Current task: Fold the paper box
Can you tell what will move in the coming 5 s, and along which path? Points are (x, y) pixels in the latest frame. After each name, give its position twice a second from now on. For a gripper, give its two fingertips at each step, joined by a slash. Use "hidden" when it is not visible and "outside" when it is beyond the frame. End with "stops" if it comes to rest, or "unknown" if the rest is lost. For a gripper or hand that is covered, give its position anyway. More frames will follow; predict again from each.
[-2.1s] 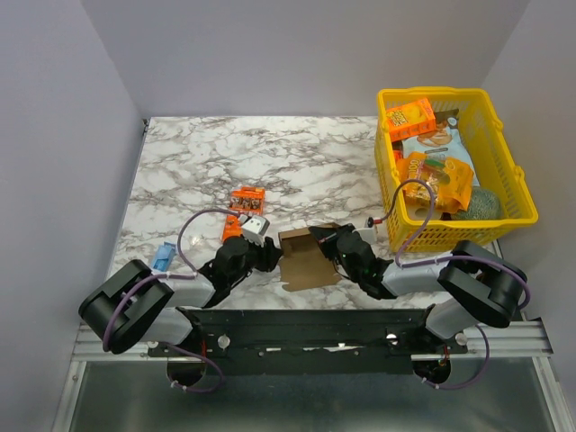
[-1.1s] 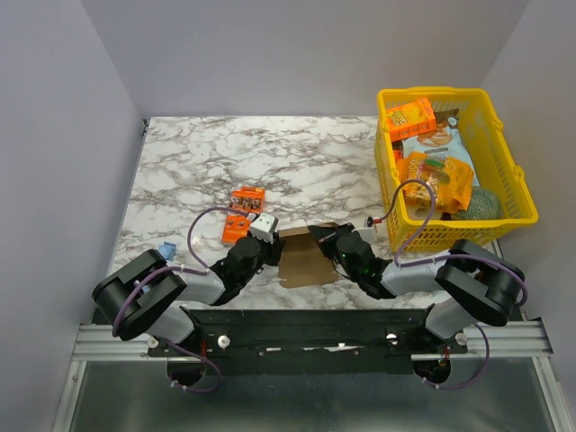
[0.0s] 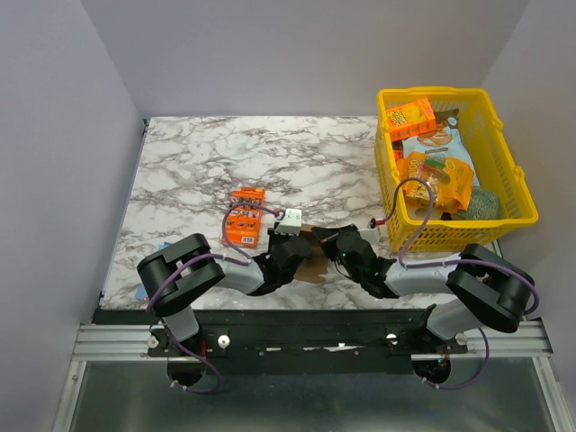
robot's right gripper: (316, 228)/(316, 228) (313, 225)/(317, 233) (329, 215)/(342, 226) (331, 220)/(342, 224) (320, 228)/(332, 231) (321, 223)/(332, 226) (323, 224)/(334, 226) (321, 227)/(331, 229) (313, 227)/(321, 231) (316, 228)/(320, 232) (315, 229)/(316, 230)

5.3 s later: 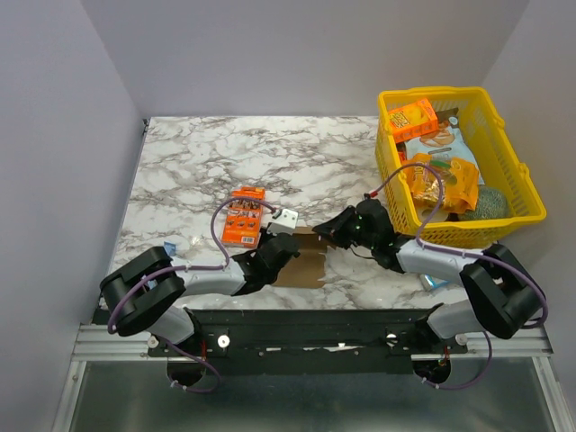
brown cardboard box: (300, 257) (296, 258) (290, 260) (286, 260) (284, 259) (281, 258) (281, 257) (283, 256) stops
robot's left gripper: (274, 235)/(274, 235) (271, 234)/(271, 234) (269, 237)/(269, 237) (262, 235)/(263, 235) stops
robot's right gripper: (316, 228)/(317, 229) (324, 233)/(332, 239) (311, 249)/(323, 252) (312, 251)/(323, 254) (308, 247)/(319, 250) (303, 256)/(312, 258) (300, 251)/(313, 252) (310, 243)/(321, 245) (307, 244)/(316, 246) (309, 243)/(312, 244) (304, 240)/(305, 241)

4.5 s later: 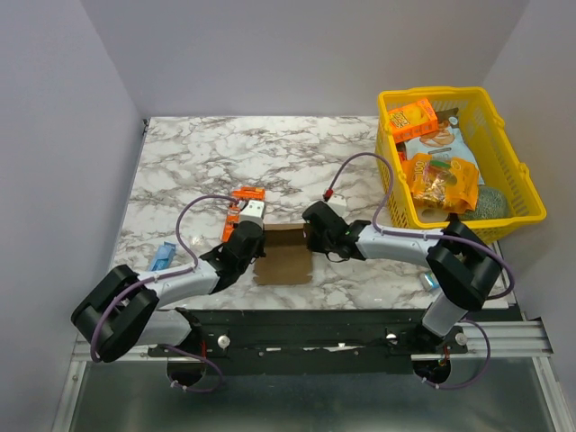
robot's right gripper: (309, 243)/(311, 243) (304, 241)/(305, 241) (300, 241)/(301, 241) (293, 257)/(309, 256) (321, 214)/(333, 216) (310, 236)/(320, 237) (302, 240)/(313, 244) (305, 235)/(316, 241) (307, 230)/(318, 237) (323, 249)/(331, 251) (312, 242)/(319, 240)

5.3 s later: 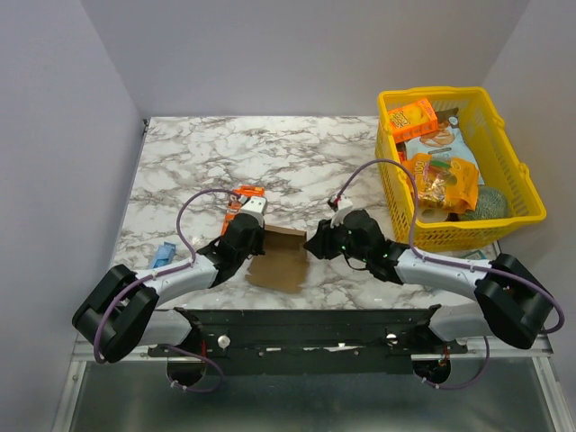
brown cardboard box: (280, 257) (282, 257) (283, 254) (287, 250) (290, 247) (292, 246) (293, 246) (295, 246) (295, 248) (290, 253) (289, 260)
robot's left gripper: (263, 234)/(263, 234) (263, 234)/(263, 234) (263, 234)/(263, 234) (263, 233)/(263, 233) (265, 233)/(265, 233) (264, 232)/(265, 232) (265, 232)/(265, 232) (267, 231)/(268, 231) (270, 231)/(270, 231) (271, 232)/(271, 232) (265, 233)/(282, 240)
robot's right gripper: (305, 245)/(311, 242) (300, 245)/(307, 242) (300, 238)/(308, 236) (303, 230)/(308, 229) (306, 224)/(309, 224) (309, 223)/(311, 223) (314, 227)/(315, 227) (317, 227)/(318, 227) (317, 231)/(323, 231) (305, 251)/(326, 246) (308, 240)/(331, 235)

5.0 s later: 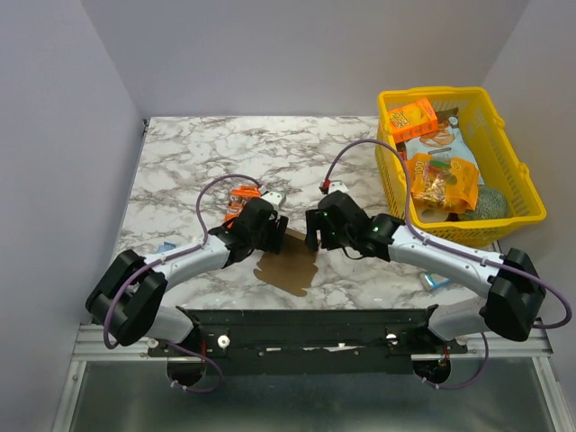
brown cardboard box: (289, 260) (288, 260) (288, 260) (288, 260) (287, 256) (292, 250) (287, 250) (287, 250) (293, 254) (307, 260) (311, 262)
orange snack box: (243, 215) (243, 215) (243, 215) (243, 215) (243, 215) (243, 215) (243, 215) (244, 214) (248, 207) stops
robot's left gripper: (265, 233)/(282, 240) (263, 235)/(288, 244) (223, 228)/(249, 225) (217, 221)/(244, 220) (216, 222)/(243, 222) (224, 231)/(249, 231) (228, 243)/(252, 238) (240, 248)/(265, 245) (261, 233)/(284, 234) (273, 198)/(296, 202) (267, 204)/(291, 215)
robot's right gripper: (308, 240)/(331, 235) (308, 238)/(328, 228) (293, 240)/(307, 228) (292, 234)/(299, 228) (303, 234)/(307, 231) (308, 250)/(316, 248) (301, 249)/(321, 249) (321, 249)/(338, 249) (302, 273)/(319, 270) (308, 259)/(329, 255) (326, 233)/(345, 226)

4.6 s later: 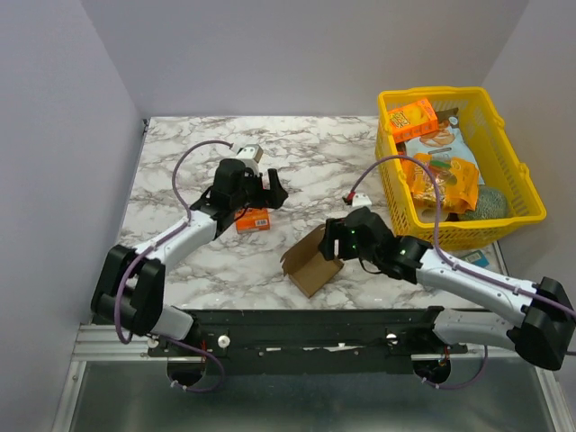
brown cardboard box: (311, 262) (311, 262) (311, 262) (311, 263) (310, 266) (309, 267) (307, 266) (305, 266) (301, 259) (293, 245) (294, 249)
robot's left gripper: (262, 191)/(286, 193) (271, 220)/(294, 233) (284, 235)/(299, 249) (295, 248)/(295, 248) (294, 252)/(294, 252) (295, 251)/(295, 251) (293, 250)/(293, 250) (293, 250)/(293, 250) (284, 225)/(301, 247) (253, 221)/(278, 234) (260, 216)/(276, 227)
robot's right gripper: (320, 246)/(341, 242) (324, 234)/(342, 226) (326, 234)/(344, 226) (330, 247)/(347, 237) (327, 249)/(342, 237) (327, 245)/(330, 242) (325, 249)/(325, 249) (321, 247)/(321, 247) stops

